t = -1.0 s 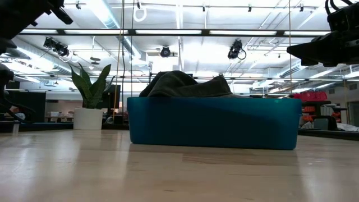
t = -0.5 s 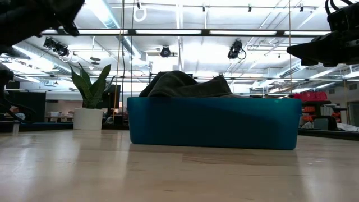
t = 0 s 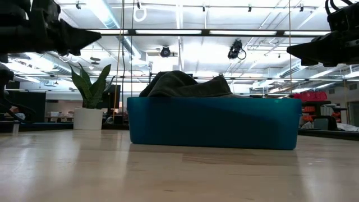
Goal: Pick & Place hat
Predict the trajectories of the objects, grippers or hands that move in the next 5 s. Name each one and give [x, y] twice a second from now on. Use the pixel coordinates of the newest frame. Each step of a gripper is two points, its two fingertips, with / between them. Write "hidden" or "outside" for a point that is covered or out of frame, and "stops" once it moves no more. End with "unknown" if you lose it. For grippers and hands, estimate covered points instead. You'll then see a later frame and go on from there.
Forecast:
robot's left gripper: [102, 37]/[102, 36] [102, 50]/[102, 50] [99, 54]/[99, 54] [100, 52]/[99, 52] stops

